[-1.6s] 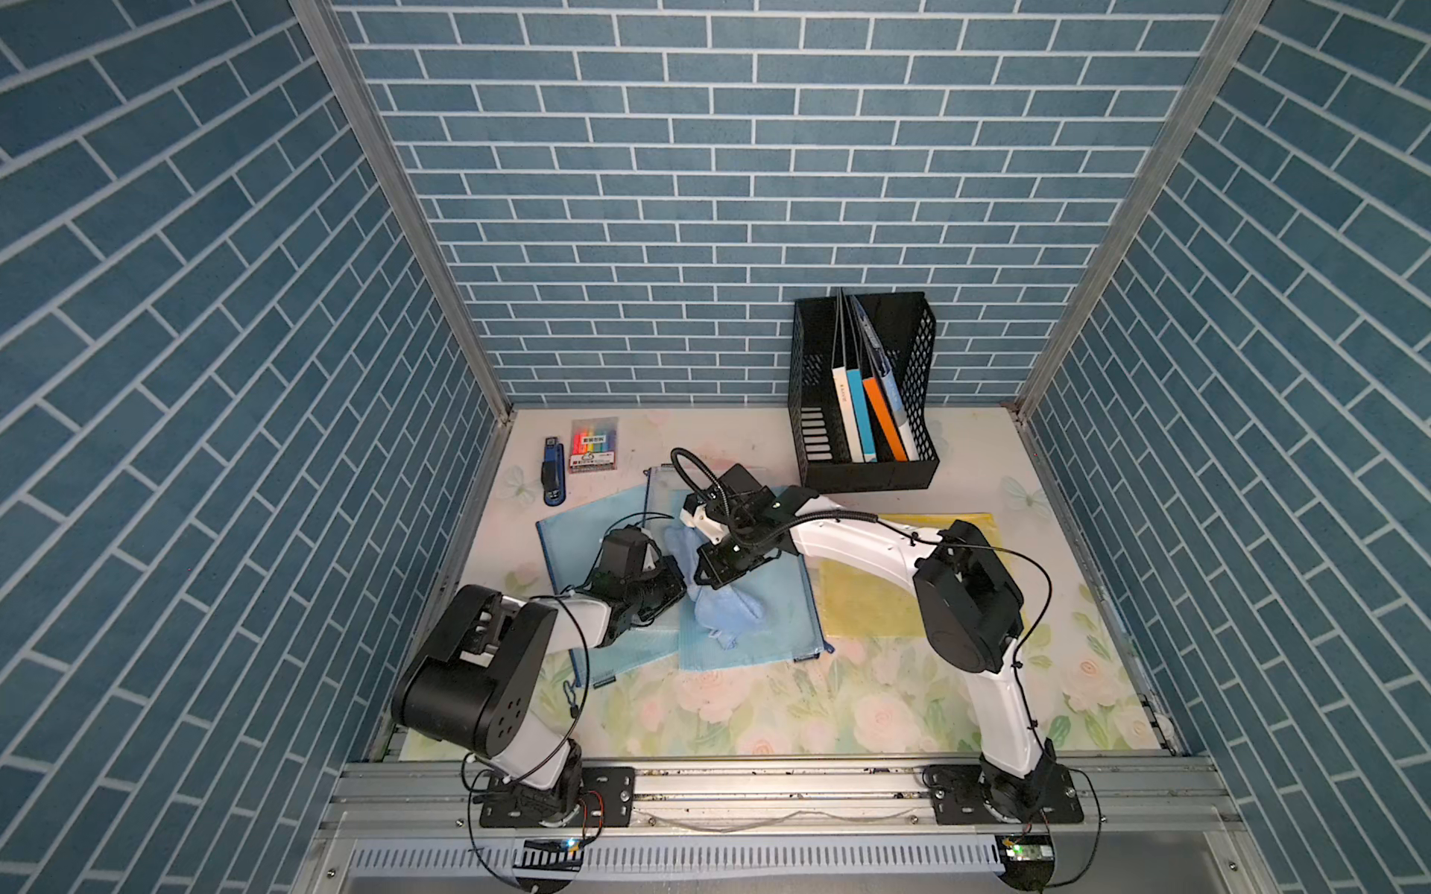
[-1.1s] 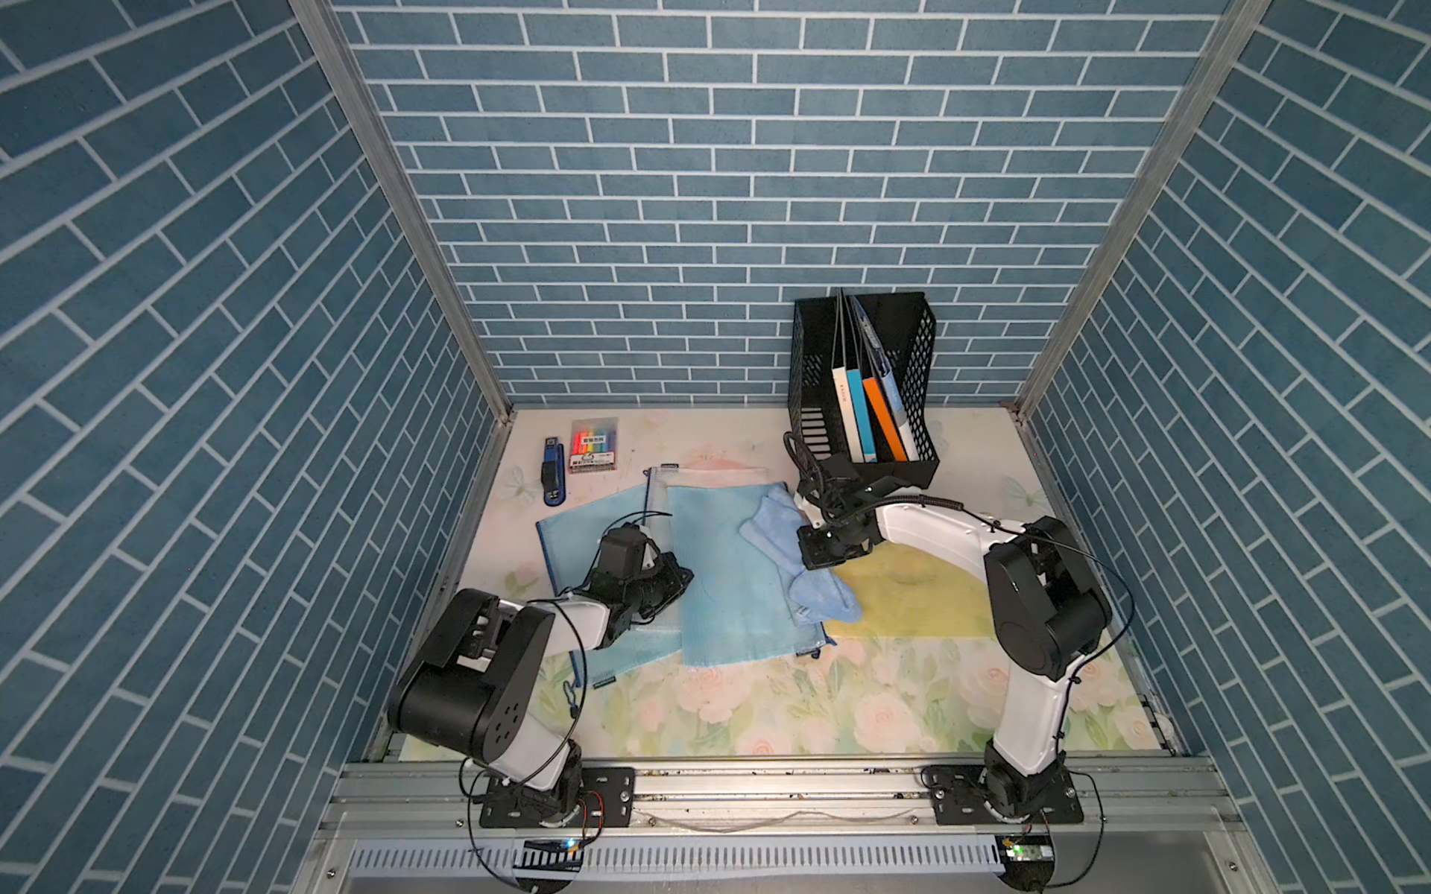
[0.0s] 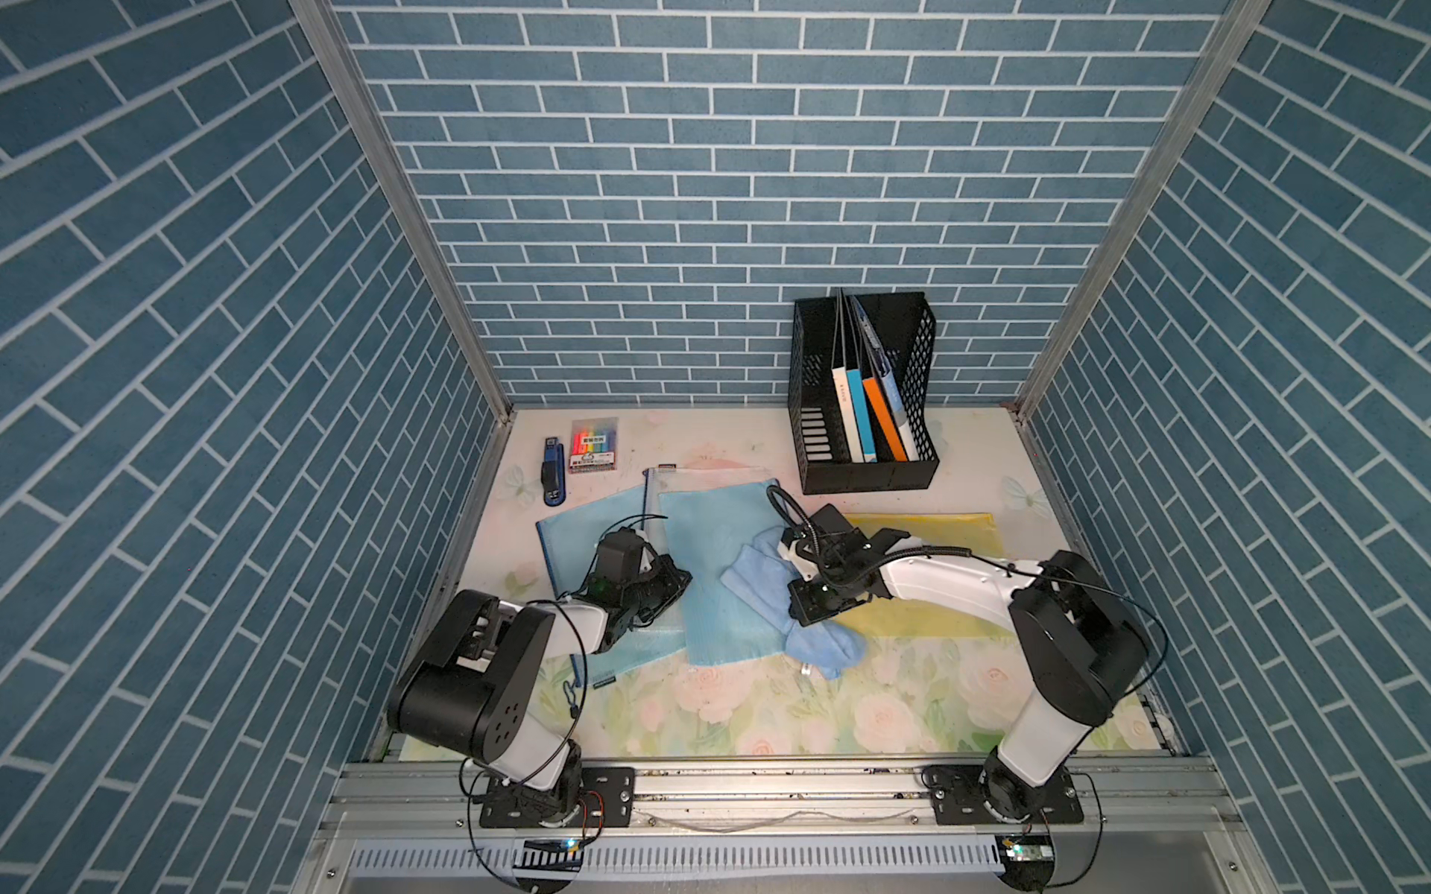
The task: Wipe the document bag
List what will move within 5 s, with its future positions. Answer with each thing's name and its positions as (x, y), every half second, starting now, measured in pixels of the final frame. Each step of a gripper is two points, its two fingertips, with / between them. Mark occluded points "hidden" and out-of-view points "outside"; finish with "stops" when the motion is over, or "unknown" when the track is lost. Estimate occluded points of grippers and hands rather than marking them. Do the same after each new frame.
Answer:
light blue cloth: (789, 606) (746, 635) (737, 652) (794, 620) (817, 611) (797, 650) (778, 672) (760, 669) (752, 659) stops
blue mesh document bag: (736, 570) (736, 570) (736, 570) (733, 567) (717, 542) (680, 483) (658, 450) (661, 459) (671, 463) (750, 453) (828, 452)
robot's left gripper: (689, 577)/(689, 576) (686, 582)/(687, 581) (688, 579)/(688, 578) (688, 580)/(689, 580) (688, 531)/(688, 530) (669, 444)/(669, 444) (645, 439)/(646, 439) (647, 435)/(647, 435) (654, 437)/(655, 436) (755, 440)/(756, 440) (843, 457)/(844, 458)
robot's right gripper: (790, 615)/(793, 614) (715, 629)/(717, 628) (702, 656)/(703, 655) (801, 615)/(803, 614) (785, 597)/(787, 595) (777, 650)/(779, 648) (742, 688)/(749, 672) (734, 678)/(750, 642) (756, 670)/(775, 633) (835, 566)/(866, 560) (935, 559)/(966, 580)

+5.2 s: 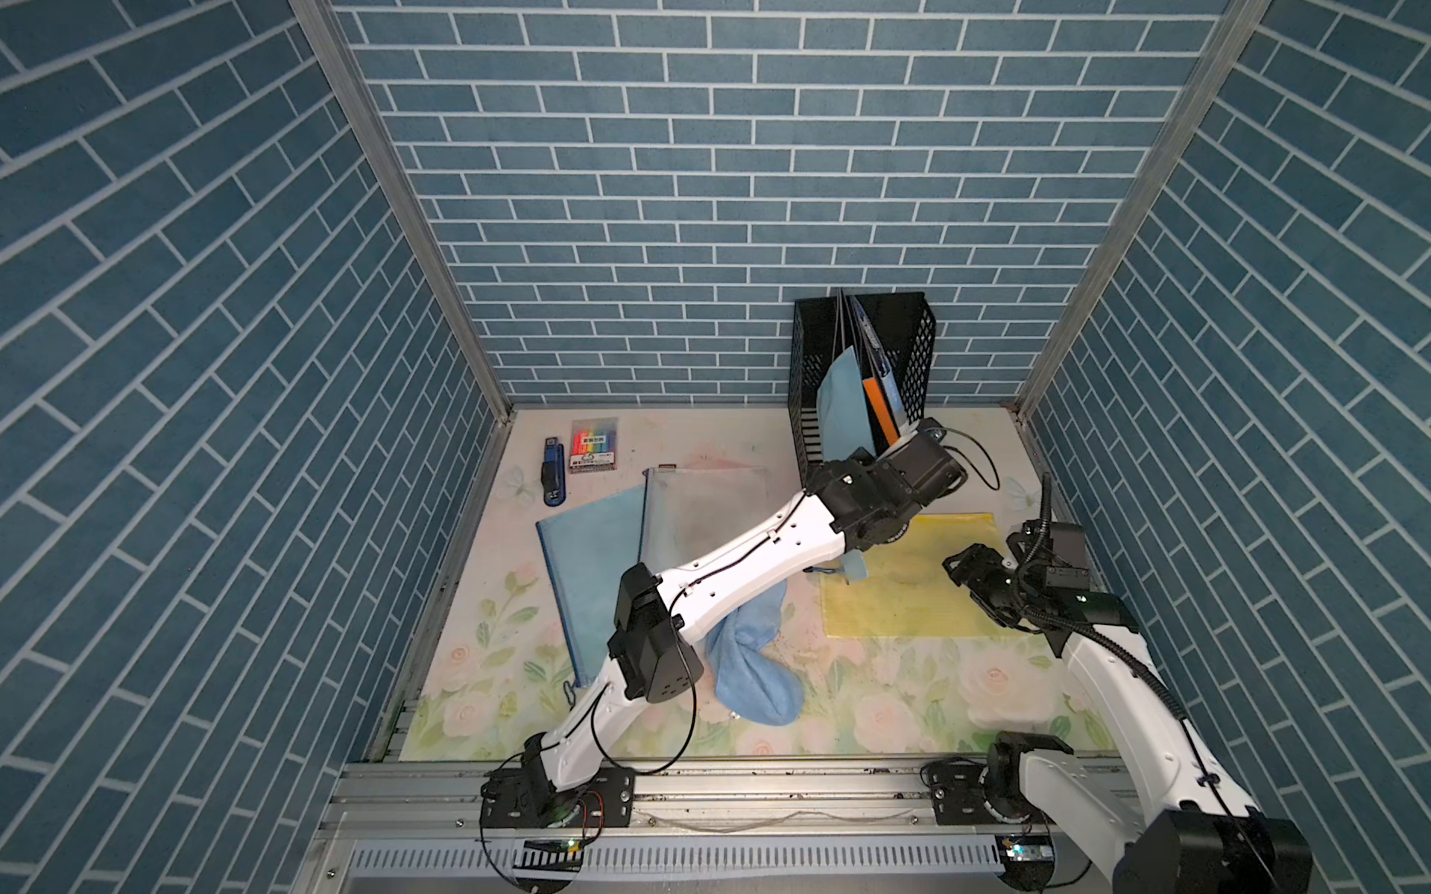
blue mesh document bag: (847, 456) (867, 475) (886, 495) (895, 525) (868, 576) (887, 560) (896, 546) (910, 543) (930, 581) (909, 587) (913, 585)
robot's left gripper: (864, 468)/(865, 469) (870, 465)/(871, 466) (912, 503)/(913, 504) (922, 533)/(922, 534) (880, 564)/(881, 565) (895, 522)/(895, 523) (919, 554)/(919, 555) (917, 503)/(917, 504) (944, 603)/(944, 603) (927, 628)/(927, 629) (914, 616)/(913, 621)
robot's right gripper: (946, 562)/(971, 588) (886, 572)/(903, 590) (848, 554)/(862, 572) (841, 550)/(855, 569) (939, 534)/(956, 563) (1007, 520)/(1022, 554) (1031, 513)/(1046, 548) (1027, 520)/(1041, 555) (1040, 523)/(1057, 559) (1043, 526)/(1063, 562) (1036, 538)/(1055, 574)

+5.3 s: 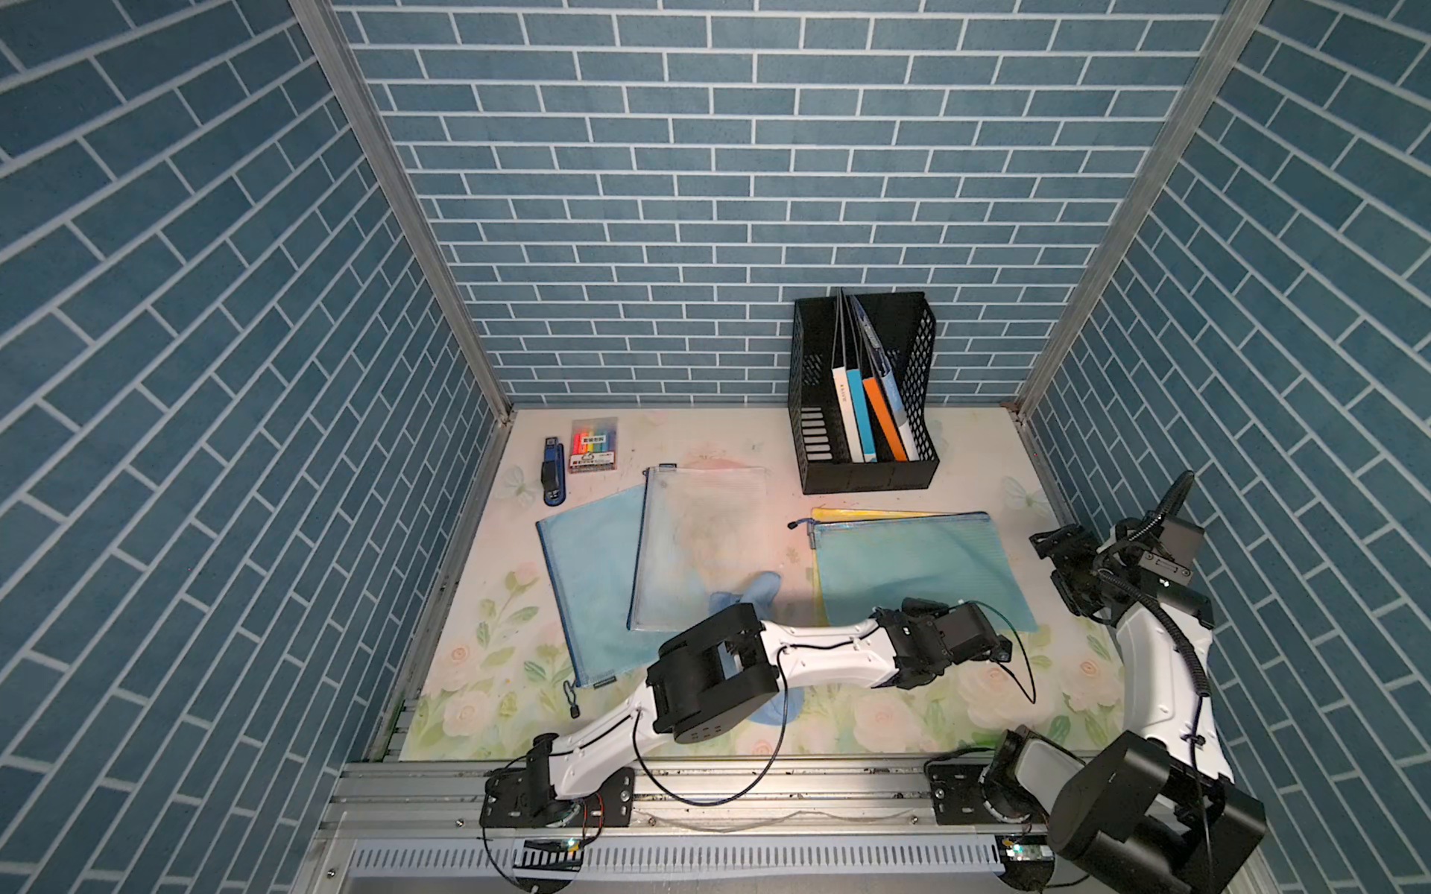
robot's left gripper: (928, 614)/(928, 619) (919, 623)/(917, 643) (914, 608)/(910, 649) (930, 563)/(937, 619) (808, 483)/(845, 525) (626, 528)/(676, 520) (626, 569)/(668, 555) (647, 566)/(670, 558) (658, 563)/(658, 563) (652, 575)/(652, 574) (651, 583)/(651, 583)
robot's right gripper: (1035, 538)/(1054, 574) (1033, 541)/(1052, 577) (1036, 539)/(1055, 576) (1046, 522)/(1069, 558) (988, 518)/(1018, 545) (819, 552)/(854, 549) (734, 612)/(764, 586) (737, 650)/(765, 622) (736, 646)/(764, 617) (729, 654)/(752, 612) (742, 673)/(759, 640)

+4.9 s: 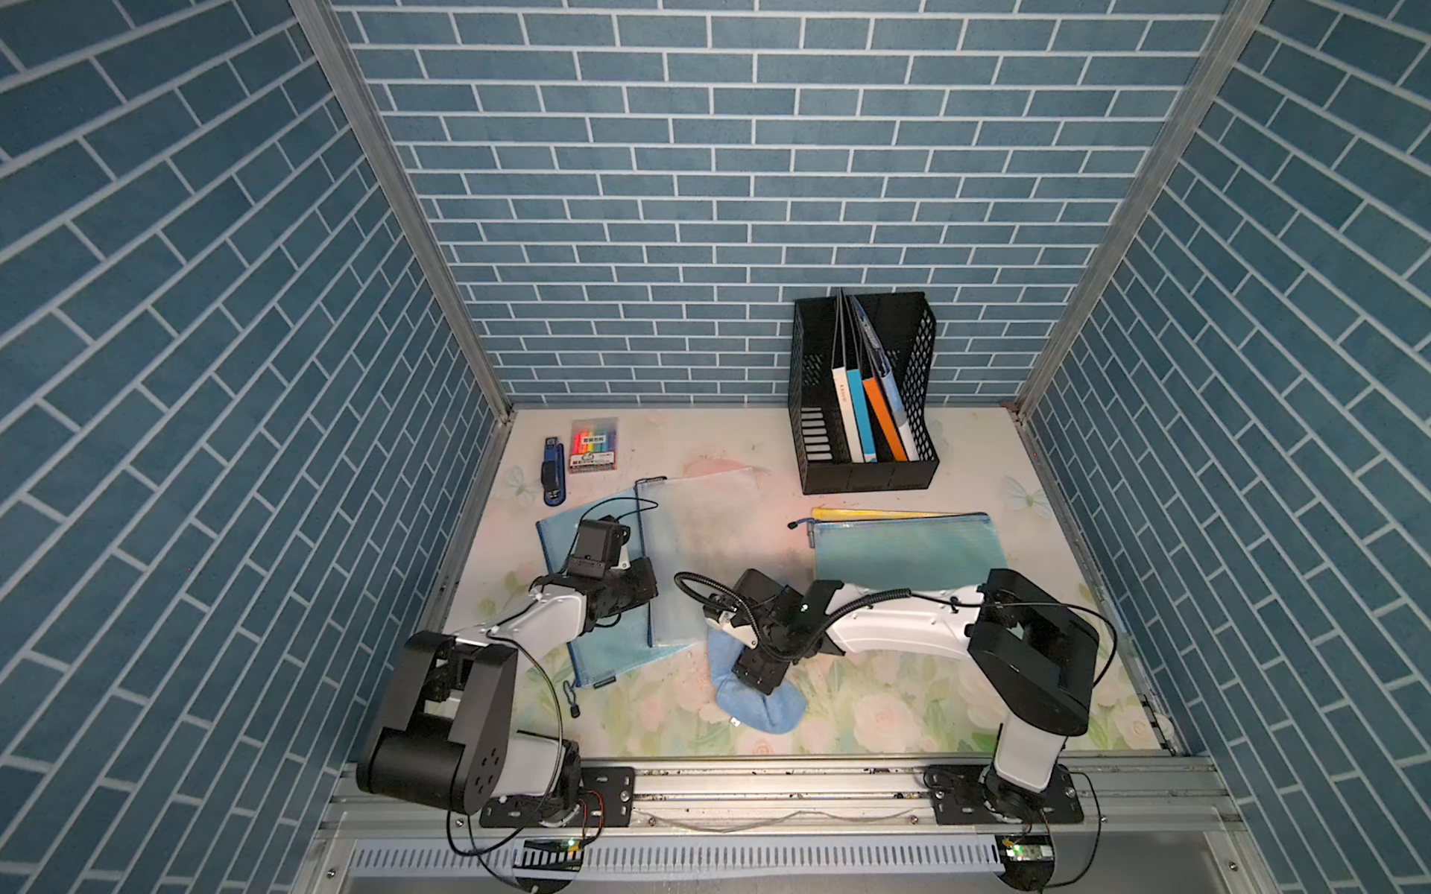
light blue cloth: (754, 679) (751, 668) (739, 615) (728, 597) (716, 616) (719, 601) (716, 621) (731, 631) (776, 610) (781, 614) (787, 617)
clear mesh document bag: (709, 554) (713, 554) (726, 561) (735, 567) (736, 568) (736, 568) (734, 570) (733, 572) (731, 570) stops
robot's left gripper: (651, 584)/(651, 584) (658, 585)/(658, 585) (677, 593)/(677, 593) (679, 607)/(679, 607) (679, 607)/(680, 607) (679, 606)/(680, 606) (679, 605)/(679, 605) stops
robot's right gripper: (743, 677)/(762, 639) (742, 659)/(745, 653) (725, 554)/(728, 551) (724, 586)/(728, 582) (698, 619)/(722, 595) (706, 601)/(721, 588) (747, 571)/(750, 568) (717, 634)/(720, 631) (767, 601)/(770, 599) (700, 659)/(702, 655) (784, 612)/(787, 609)

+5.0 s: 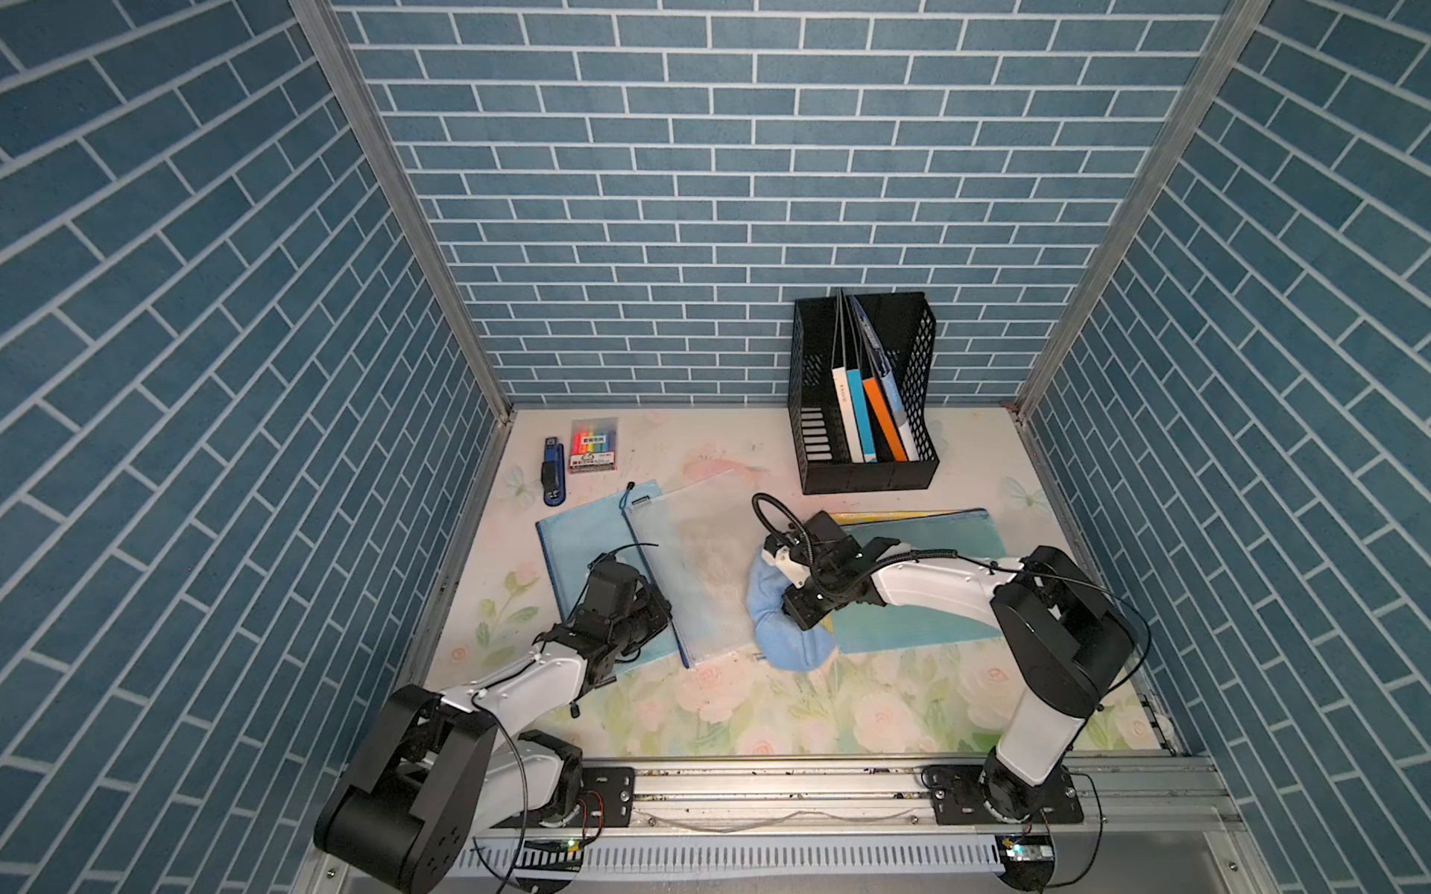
light blue cloth: (787, 617) (764, 604) (703, 611) (717, 595) (721, 572) (737, 548) (698, 575) (699, 548) (741, 498) stops
robot's right gripper: (784, 612)/(787, 609) (746, 589)/(749, 587) (710, 593)/(713, 590) (764, 560)/(767, 559) (686, 597)/(689, 594) (762, 522)/(765, 520) (673, 590)/(676, 587) (703, 529)/(706, 526) (724, 503)/(728, 502) (639, 559)/(642, 556) (692, 507)/(696, 505)

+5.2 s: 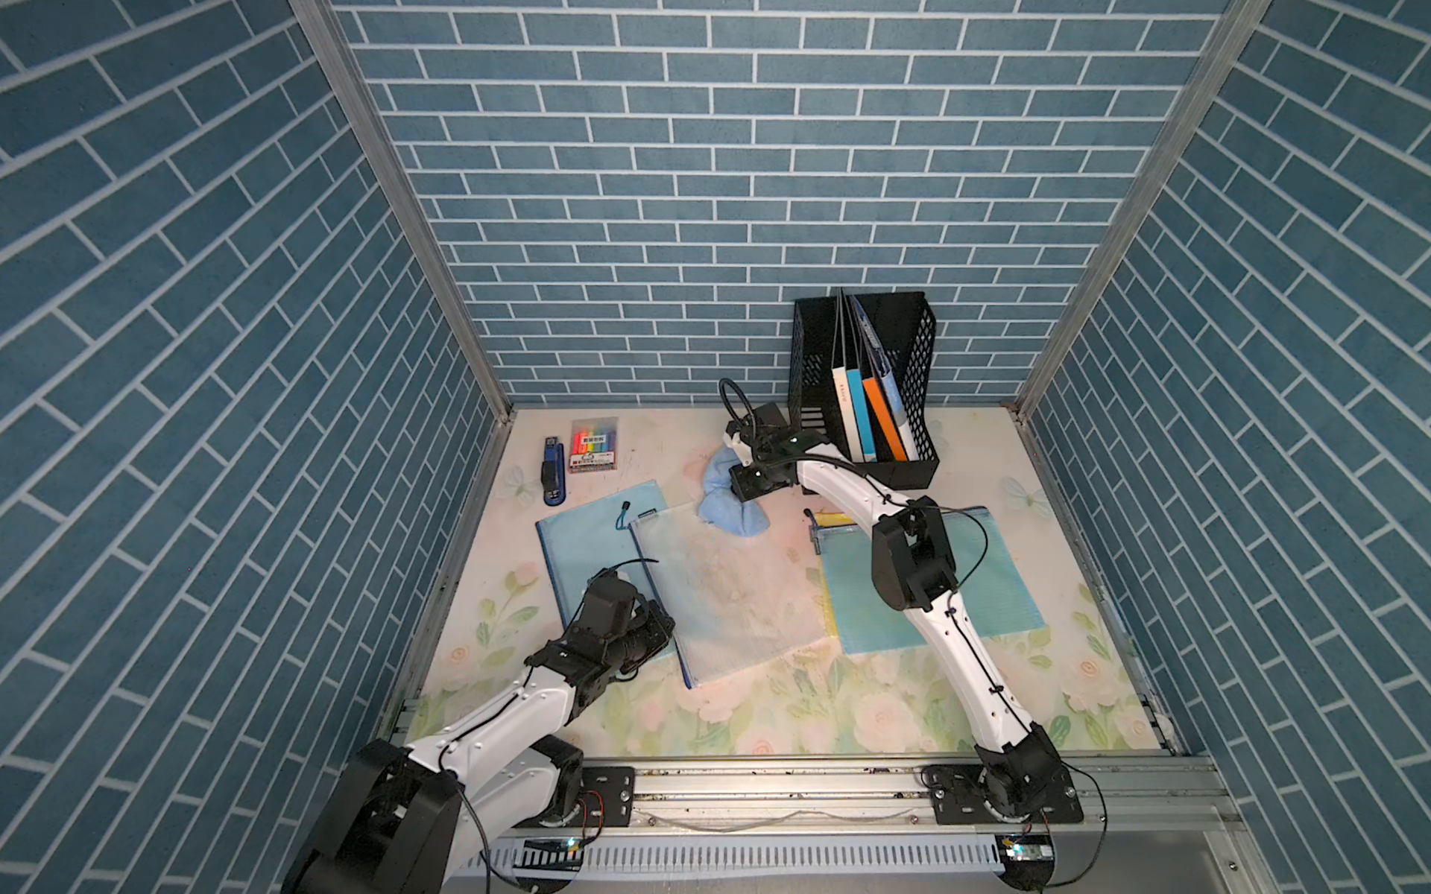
light blue cloth: (729, 494) (736, 511) (743, 529) (741, 558) (714, 609) (752, 560) (790, 519) (827, 507) (843, 510) (835, 519) (793, 556)
clear mesh document bag: (731, 586) (730, 584) (730, 582) (729, 581) (719, 573) (669, 530) (637, 507) (680, 559) (715, 570) stops
robot's left gripper: (672, 624)/(672, 624) (672, 621)/(672, 621) (671, 619)/(672, 618) (670, 614)/(670, 614) (670, 607)/(670, 607) (651, 553)/(651, 553) (645, 493)/(645, 493) (736, 547)/(736, 547) (769, 575)/(789, 576) (717, 545)/(757, 537) (631, 593)/(672, 570)
robot's right gripper: (730, 492)/(733, 490) (699, 562)/(702, 560) (729, 512)/(733, 510) (729, 569)/(732, 566) (713, 595)/(716, 593) (761, 527)/(764, 525) (786, 516)/(790, 515) (826, 497)/(830, 497) (843, 498)/(847, 497) (835, 499)/(840, 498) (779, 548)/(783, 546)

